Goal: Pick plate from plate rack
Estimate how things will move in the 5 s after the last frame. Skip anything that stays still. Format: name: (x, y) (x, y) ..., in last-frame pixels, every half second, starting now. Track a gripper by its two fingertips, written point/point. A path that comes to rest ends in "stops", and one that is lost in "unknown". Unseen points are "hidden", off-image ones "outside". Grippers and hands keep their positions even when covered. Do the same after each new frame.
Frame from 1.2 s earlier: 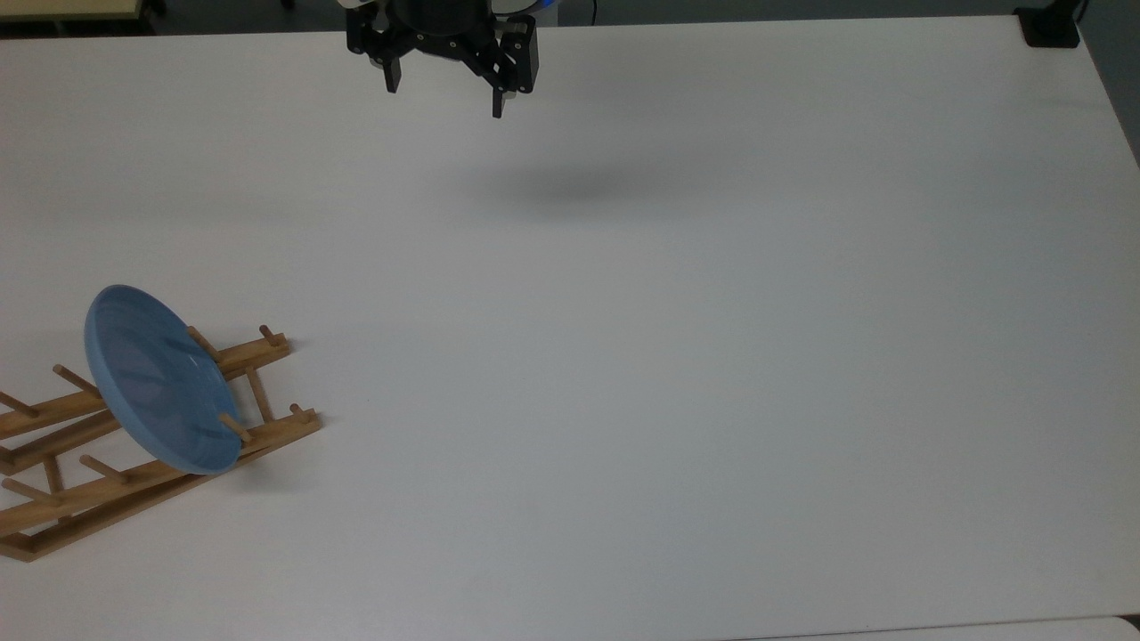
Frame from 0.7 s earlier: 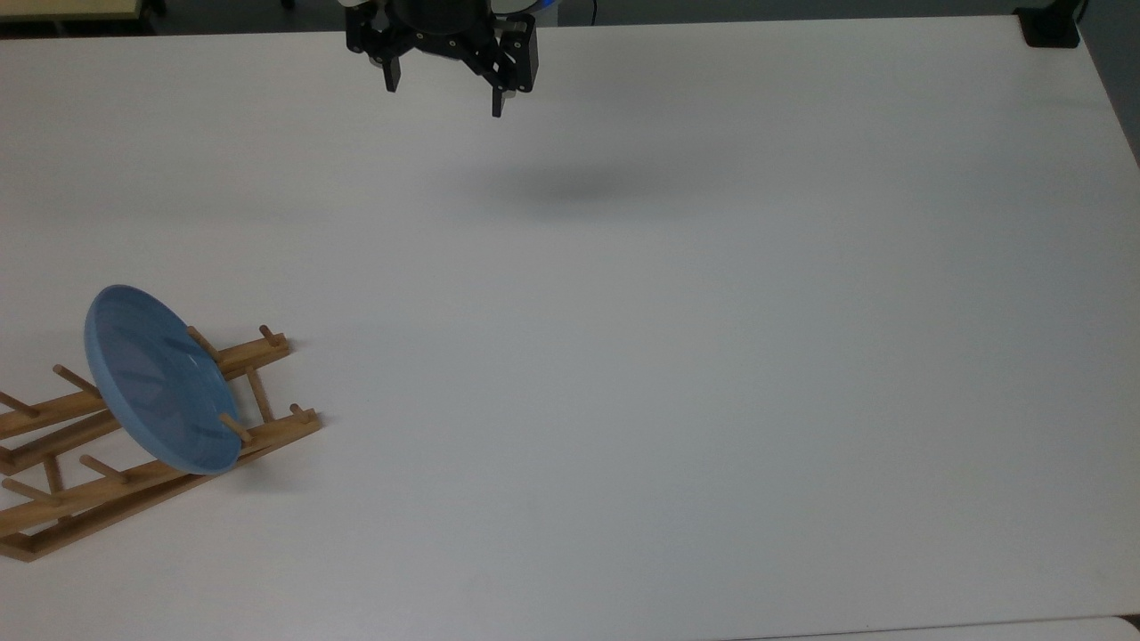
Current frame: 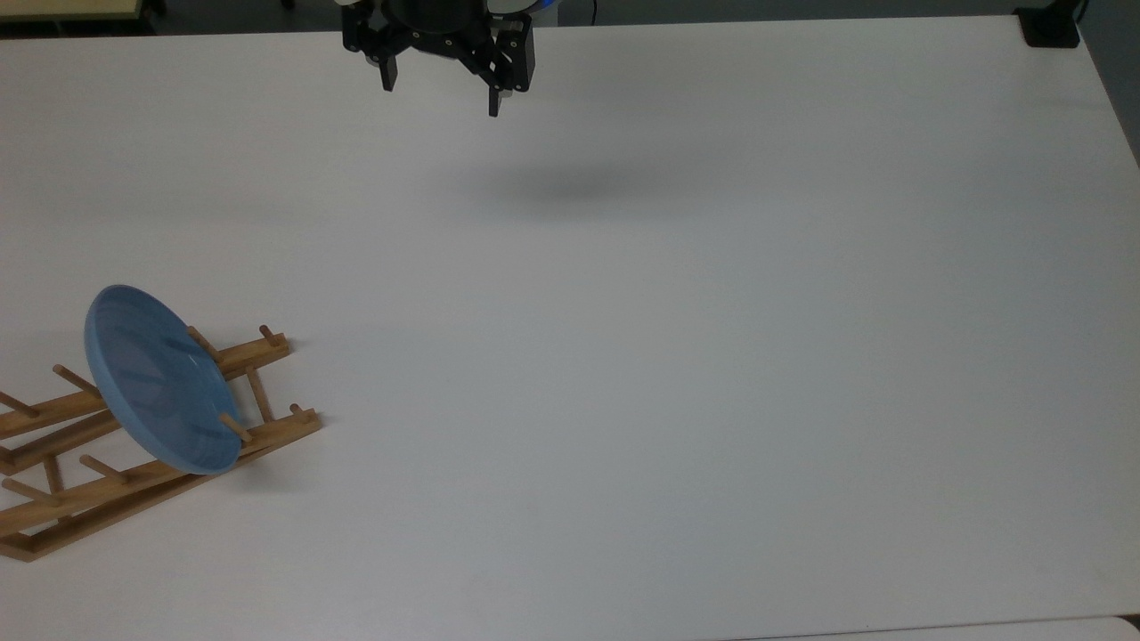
blue plate: (164, 379) (164, 379) (164, 379) (164, 379) (164, 379) (164, 379) (164, 379) (161, 377) (151, 374) (126, 361) (79, 316)
gripper: (395, 82)/(491, 105) (394, 83)/(491, 105) (362, 100)/(461, 125) (269, 120)/(370, 154) (176, 189)/(273, 231) (93, 229)/(155, 261) (83, 261)/(131, 286) (74, 281)/(107, 298) (81, 286)/(96, 294) (61, 281)/(66, 284) outside

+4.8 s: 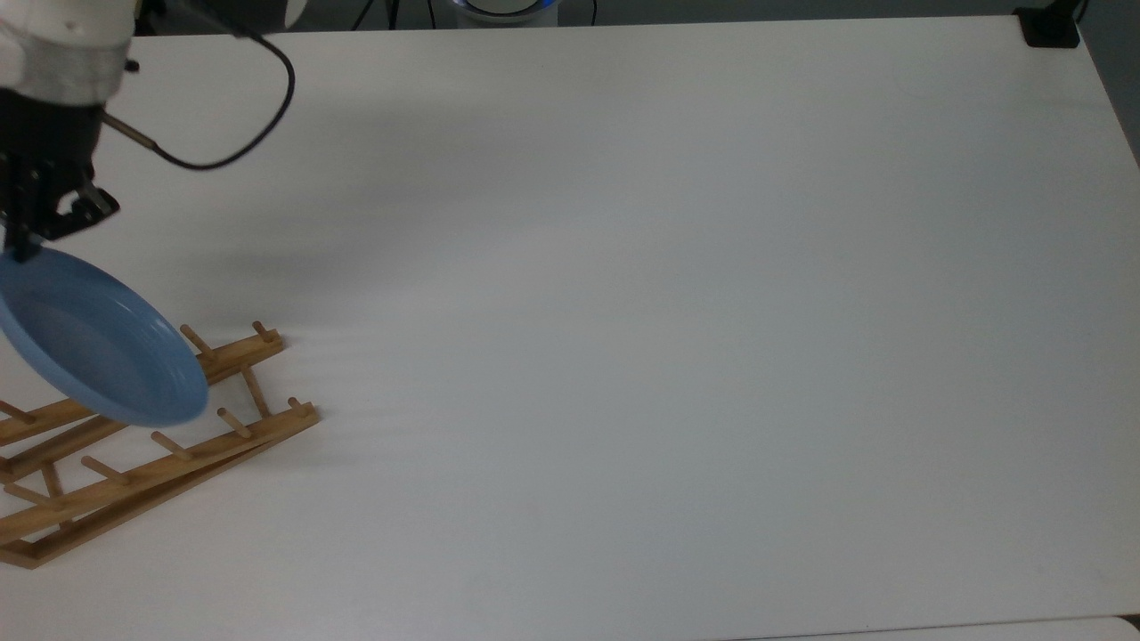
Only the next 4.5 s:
blue plate: (98, 337) (130, 313) (226, 306) (385, 257) (461, 186) (470, 177) stops
gripper: (16, 251)/(21, 253) (7, 217)/(11, 220) (137, 231)/(141, 233) (291, 209)/(295, 210) (372, 186)/(376, 185) (391, 199)/(394, 198) (368, 216)/(403, 195) (323, 213)/(397, 187) (314, 148)/(406, 145) (380, 78)/(479, 97)

